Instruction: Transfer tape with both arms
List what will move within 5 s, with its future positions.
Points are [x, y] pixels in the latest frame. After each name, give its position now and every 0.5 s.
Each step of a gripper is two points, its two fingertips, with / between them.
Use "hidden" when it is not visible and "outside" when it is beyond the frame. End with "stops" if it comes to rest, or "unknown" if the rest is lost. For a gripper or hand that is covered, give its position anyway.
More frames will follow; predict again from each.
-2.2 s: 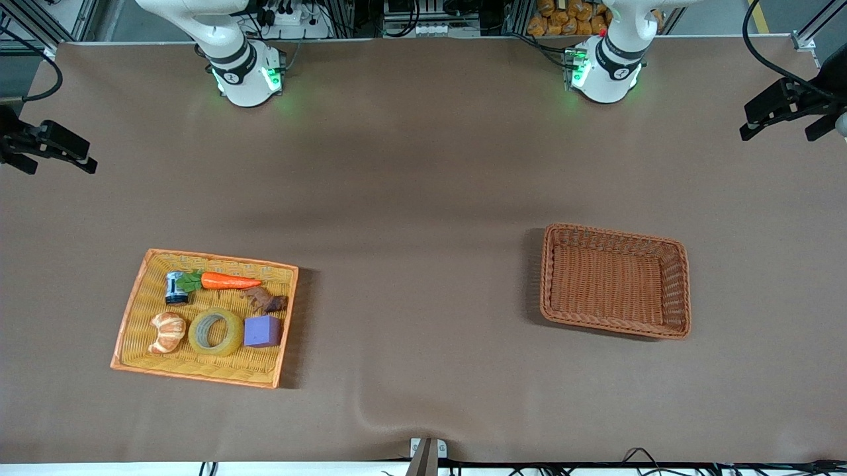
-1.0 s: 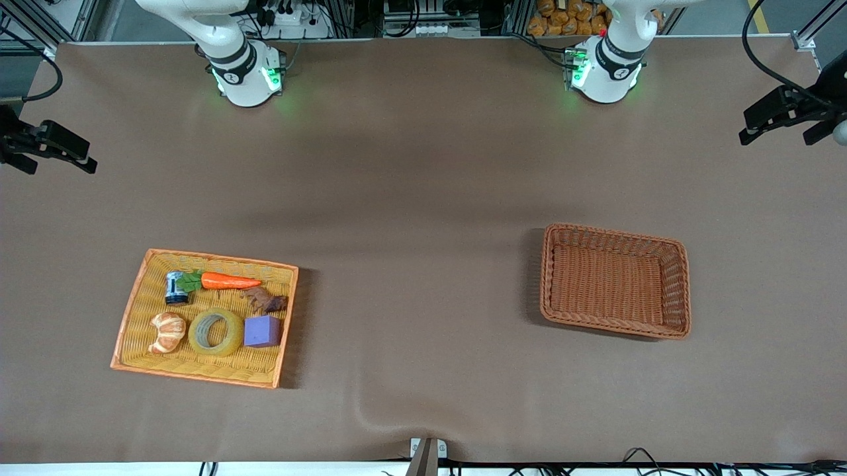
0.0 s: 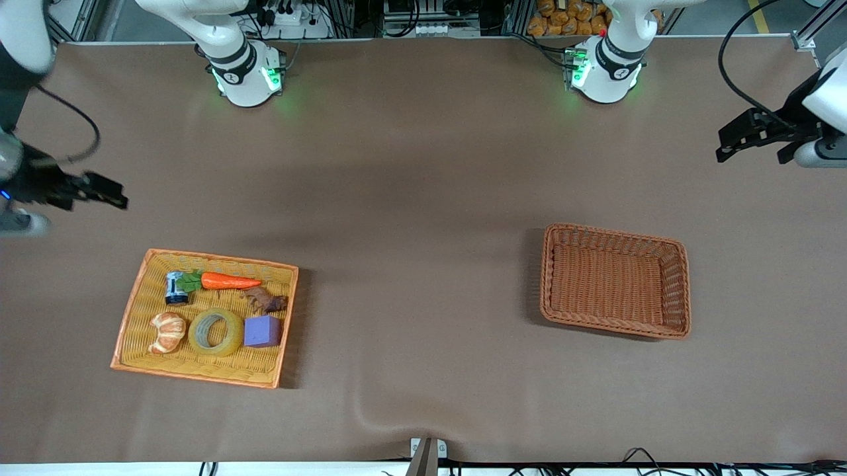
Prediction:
yellow tape roll: [216, 332] [216, 332] [216, 331] [217, 329] [218, 327] [197, 318] [195, 293] [273, 273] [363, 260] [438, 241] [461, 237]
robot's left gripper: [721, 158]/[777, 158] [706, 162]/[761, 164] [703, 162]/[758, 164] [694, 161]/[749, 164] stops
robot's right gripper: [72, 204]/[123, 203] [131, 287]/[173, 287] [174, 313]/[209, 320] [188, 318]/[214, 324] [199, 321]/[207, 323] [170, 318]/[179, 319] [157, 291]/[167, 291] [247, 273]/[257, 274] [340, 253]/[349, 255] [422, 231]/[431, 233] [449, 232]/[457, 234]

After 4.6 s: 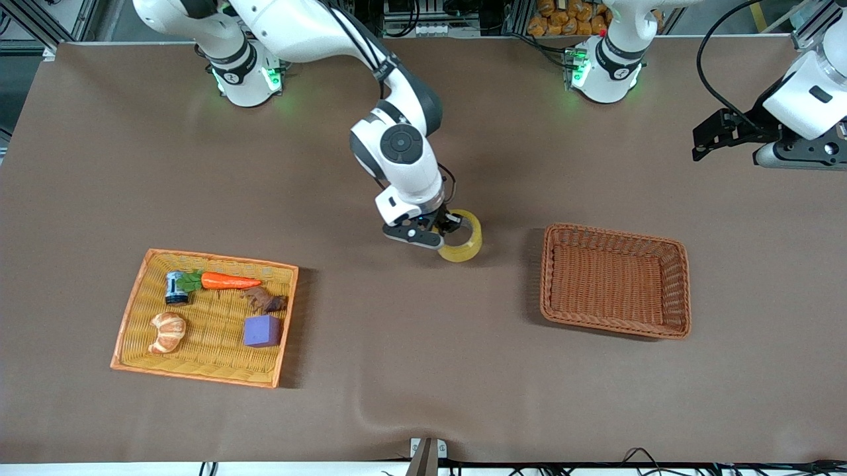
yellow tape roll: [458, 235] [462, 238] [466, 240] [470, 242] [470, 242] [470, 242] [470, 242] [470, 242] [469, 245] [514, 252] [596, 254]
robot's left gripper: [697, 157]/[752, 159] [697, 156]/[753, 159] [698, 154]/[753, 157] [657, 196]/[708, 195] [538, 242]/[579, 228] [483, 246]/[516, 229] [468, 239]/[500, 224] [462, 236]/[491, 223] [471, 238]/[480, 234] [513, 242]/[521, 238] [623, 250]/[631, 245]
robot's right gripper: [433, 230]/[441, 232] [448, 232]/[459, 234] [413, 243]/[449, 250] [288, 256]/[329, 261] [168, 258]/[212, 251] [91, 193]/[146, 187] [32, 177]/[90, 175] [42, 170]/[95, 170] [29, 174]/[85, 171] [34, 159]/[87, 161] [31, 150]/[83, 153]

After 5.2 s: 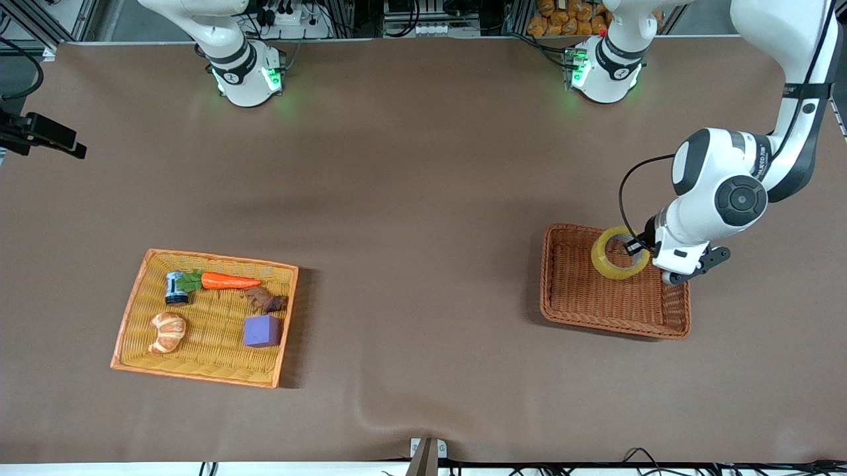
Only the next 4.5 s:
robot's left gripper: [633, 246]/[641, 242] [637, 249]/[646, 245] [649, 262]/[682, 247] [673, 226]/[722, 208] [700, 161]/[760, 160] [707, 154]/[766, 154] [706, 154]/[765, 154] [707, 153]/[766, 153] [709, 154]/[768, 154] [714, 155]/[773, 154]

